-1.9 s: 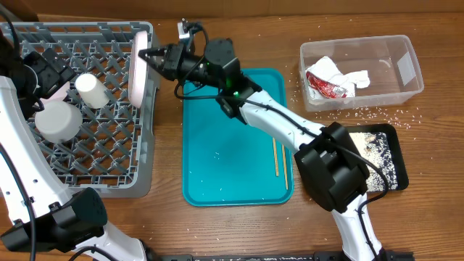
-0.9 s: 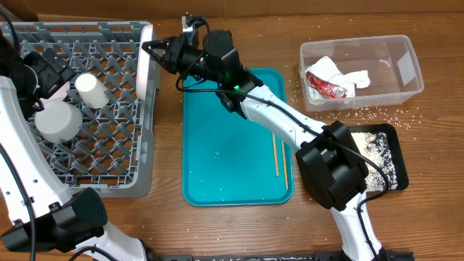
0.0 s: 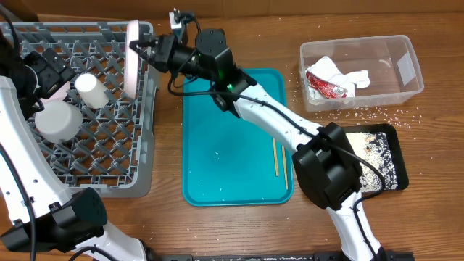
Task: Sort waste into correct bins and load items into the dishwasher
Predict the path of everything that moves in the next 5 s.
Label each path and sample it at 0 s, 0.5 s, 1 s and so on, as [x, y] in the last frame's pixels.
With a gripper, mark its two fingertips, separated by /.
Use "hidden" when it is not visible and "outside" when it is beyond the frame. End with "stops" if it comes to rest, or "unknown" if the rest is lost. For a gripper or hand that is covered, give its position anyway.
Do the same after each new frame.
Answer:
pink plate: [132, 59] [136, 71] [138, 82] [129, 94] [124, 95] stops
robot's left gripper: [36, 111]/[71, 79] [36, 111]/[71, 79] [36, 111]/[71, 79] [36, 111]/[71, 79] [37, 111]/[71, 79] [36, 111]/[71, 79] [36, 111]/[71, 79] [37, 111]/[71, 79] [82, 89]/[105, 62] [218, 98]/[259, 97] [272, 124]/[292, 126]
robot's right gripper: [133, 44]/[133, 44] [134, 56]/[134, 56] [128, 43]/[147, 60] [145, 14]/[168, 33] [243, 51]/[266, 67] [268, 104]/[283, 106] [272, 121]/[286, 122] [362, 37]/[402, 60] [416, 34]/[446, 68] stops

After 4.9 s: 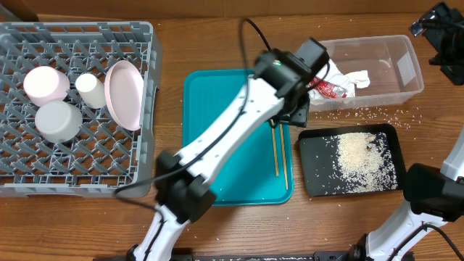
wooden chopstick: [273, 136] [273, 136] [273, 136] [273, 136] [273, 136] [260, 136] hidden [84, 59] [98, 59] [123, 84] [128, 93]
robot's left gripper: [271, 118]/[295, 121] [262, 123]/[280, 123] [263, 105]/[278, 104] [261, 121]/[273, 121] [267, 122]/[273, 122] [258, 119]/[258, 119] [179, 54]/[179, 54] [93, 43]/[93, 43] [103, 38]/[103, 38] [104, 52]/[127, 52] [89, 30]/[127, 31]

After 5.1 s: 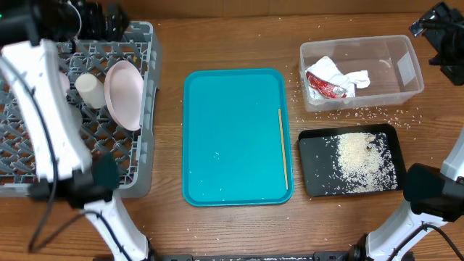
wooden chopstick: [283, 149] [283, 149] [283, 149] [283, 149] [283, 149] [281, 149] [271, 144] [252, 122] hidden [74, 61] [109, 83]
robot's left gripper: [96, 15]/[135, 18] [195, 52]/[226, 51] [257, 103]/[283, 103] [269, 128]/[288, 128] [268, 125]/[286, 124] [267, 127]/[284, 126] [273, 129]/[274, 129] [237, 80]/[237, 80] [75, 24]/[75, 24] [67, 25]/[67, 25] [96, 50]/[116, 47]

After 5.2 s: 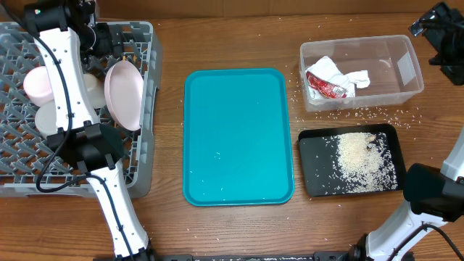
robot's left gripper: [91, 55]/[125, 48] [63, 36]/[107, 25] [78, 119]/[128, 111] [113, 198]/[163, 201] [119, 198]/[167, 206] [143, 159]/[182, 179] [147, 144]/[186, 162] [145, 149]/[183, 161] stops
robot's right gripper: [414, 33]/[444, 68] [414, 33]/[444, 68] [414, 33]/[444, 68] [414, 33]/[444, 68] [414, 34]/[444, 68] [414, 34]/[444, 68] [414, 33]/[444, 68] [414, 33]/[444, 68] [414, 33]/[444, 68] [414, 34]/[444, 68] [430, 24]/[462, 62]

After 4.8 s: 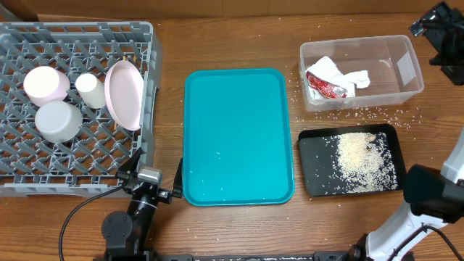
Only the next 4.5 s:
robot's right gripper: [415, 33]/[445, 67] outside [409, 45]/[441, 69] [351, 121]/[379, 120] [354, 134]/[380, 133] [351, 139]/[377, 140] [338, 146]/[374, 146] stops

